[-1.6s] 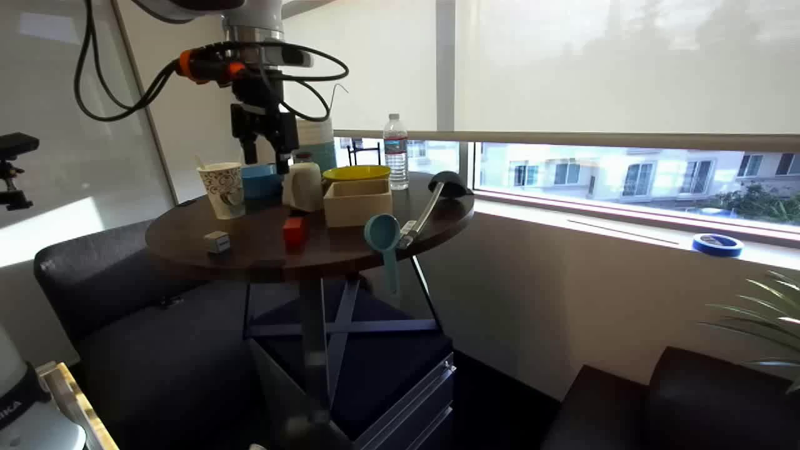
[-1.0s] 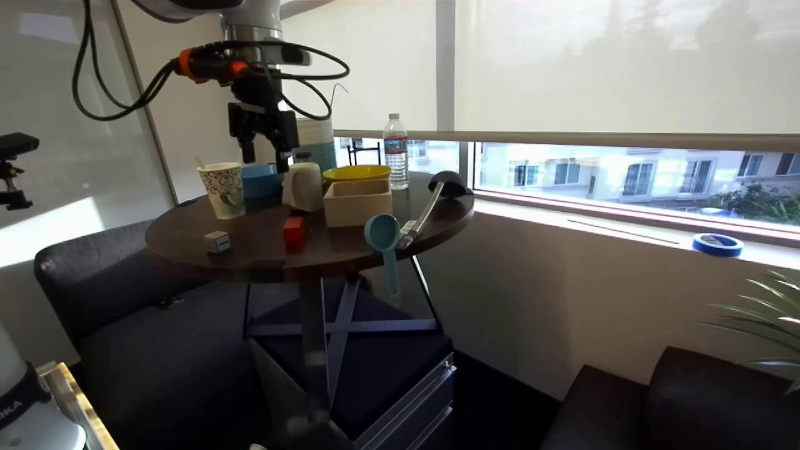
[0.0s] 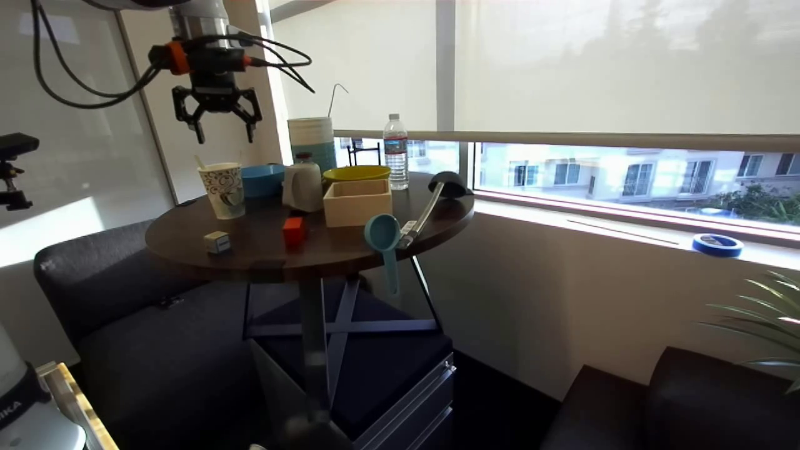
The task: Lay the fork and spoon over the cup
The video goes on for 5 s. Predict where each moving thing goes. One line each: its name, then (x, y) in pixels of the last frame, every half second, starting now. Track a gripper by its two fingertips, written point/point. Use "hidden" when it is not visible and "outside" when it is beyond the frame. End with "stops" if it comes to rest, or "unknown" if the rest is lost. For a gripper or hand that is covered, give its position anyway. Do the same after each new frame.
white plastic fork: (232, 180) (232, 180) (232, 180) (232, 180) (232, 180) (233, 180) (243, 179) (250, 172) (255, 155) (257, 140) (257, 130)
white plastic spoon: (215, 184) (215, 184) (215, 184) (215, 184) (215, 184) (216, 184) (237, 182) (247, 179) (251, 178) (255, 175) (258, 174)
patterned paper cup: (224, 190) (224, 190) (224, 190) (224, 190) (224, 190) (225, 190) (237, 187) (248, 185) (255, 183) (262, 182) (268, 181)
gripper: (251, 142)/(206, 143) (259, 148)/(215, 151) (255, 148)/(212, 150) (256, 145)/(215, 150) (261, 154)/(223, 160) (255, 156)/(238, 159) (249, 152)/(247, 152) (250, 146)/(249, 146) (253, 128)/(251, 128) (254, 113)/(252, 113) (254, 102)/(253, 102)

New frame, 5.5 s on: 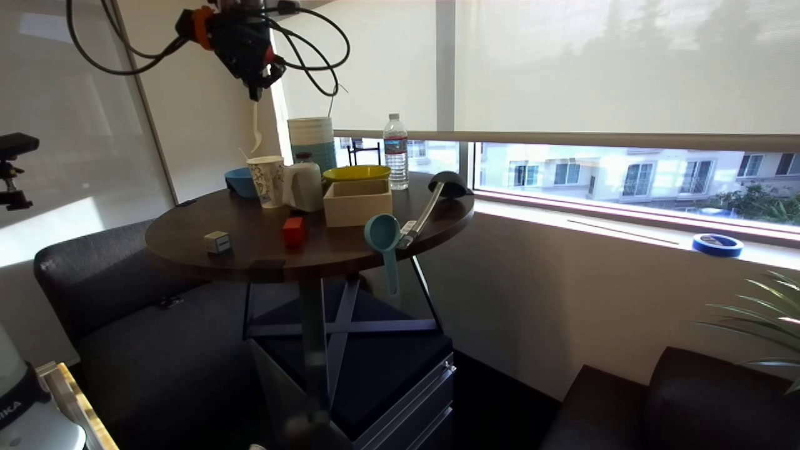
white plastic fork: (256, 127) (256, 132) (256, 134) (262, 137) (266, 140) (268, 145) hidden hidden hidden hidden hidden
gripper: (257, 100)/(256, 99) (260, 115)/(258, 114) (261, 116)/(259, 115) (267, 124)/(266, 123) (276, 133)/(276, 132) (276, 140)/(275, 138) (275, 145)/(275, 143) (275, 152)/(275, 151) (279, 152)/(279, 151) (281, 143)/(281, 141) (270, 148)/(270, 146)

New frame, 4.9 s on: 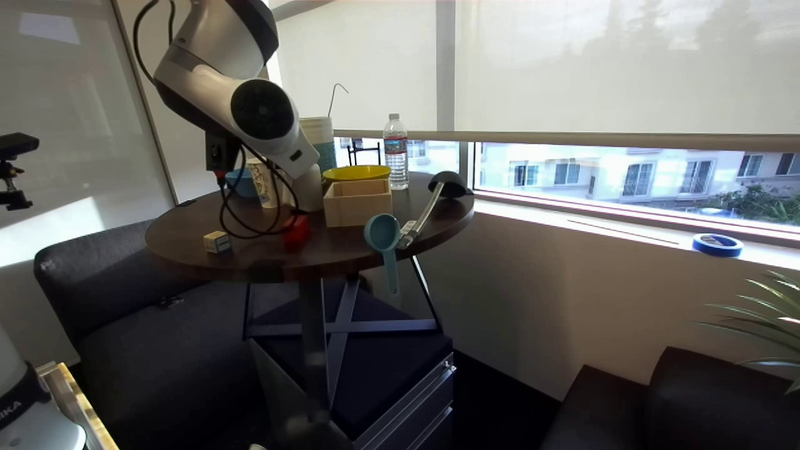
gripper: (273, 145)/(273, 144) (268, 152)/(268, 150) (270, 157)/(270, 156) (272, 157)/(272, 156) (274, 157)/(274, 156) (273, 157)/(273, 156) (272, 157)/(272, 155) (272, 157)/(272, 156) (272, 158)/(272, 156) (270, 160)/(271, 156) (268, 169)/(269, 151)

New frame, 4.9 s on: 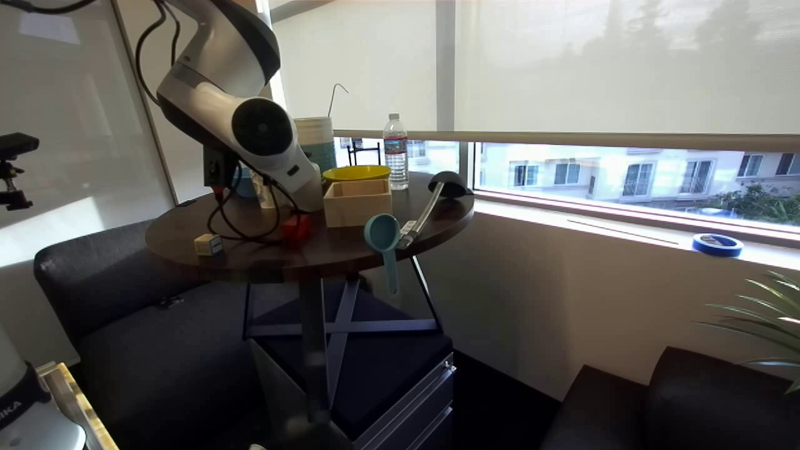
gripper: (269, 166)/(269, 153) (267, 176)/(267, 143) (265, 178)/(255, 139) (255, 140)/(230, 109) (230, 133)/(194, 113) (228, 141)/(187, 133) (253, 138)/(214, 143) (268, 133)/(235, 145) (267, 138)/(231, 150) (264, 144)/(230, 155) (261, 151)/(238, 158)

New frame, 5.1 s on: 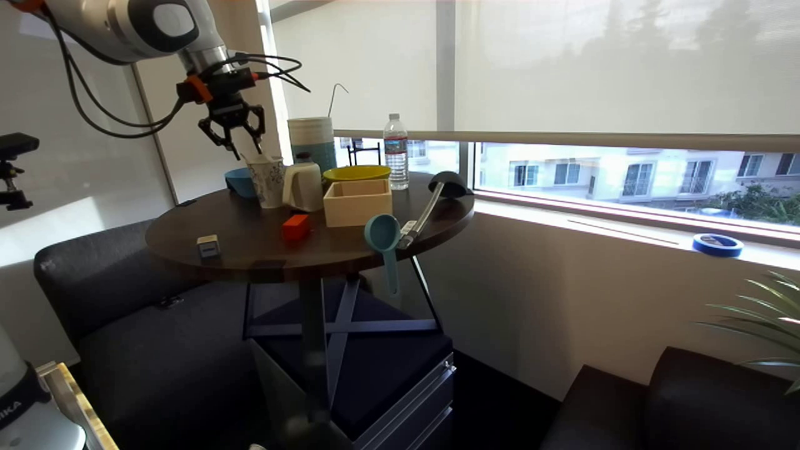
white plastic spoon: (258, 174) (259, 174) (260, 175) (262, 174) (262, 172) (264, 163) (265, 154) (266, 145) (266, 143) (264, 139) (255, 132)
gripper: (260, 152)/(240, 158) (259, 152)/(242, 158) (257, 154)/(246, 157) (253, 155)/(251, 155) (254, 152)/(252, 153) (256, 150)/(254, 151) (259, 135)/(258, 135) (258, 123)/(257, 123) (258, 120)/(256, 121) (255, 117)/(254, 117) (251, 112)/(250, 112)

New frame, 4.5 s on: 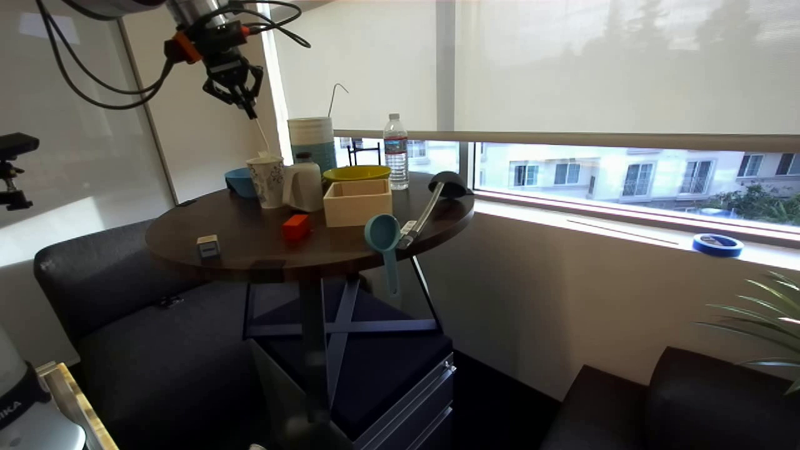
white plastic spoon: (264, 139) (254, 131) (244, 124) (235, 118) (234, 120) (237, 125) (246, 131) (251, 136) (253, 139) (255, 143) (258, 150)
gripper: (255, 116)/(254, 117) (251, 111)/(249, 112) (243, 98)/(241, 98) (229, 89)/(227, 89) (237, 93)/(235, 92) (243, 106)/(241, 105) (253, 115)/(252, 114) (258, 111)/(257, 110) (258, 125)/(257, 123) (258, 134)/(258, 133) (262, 144)/(262, 142)

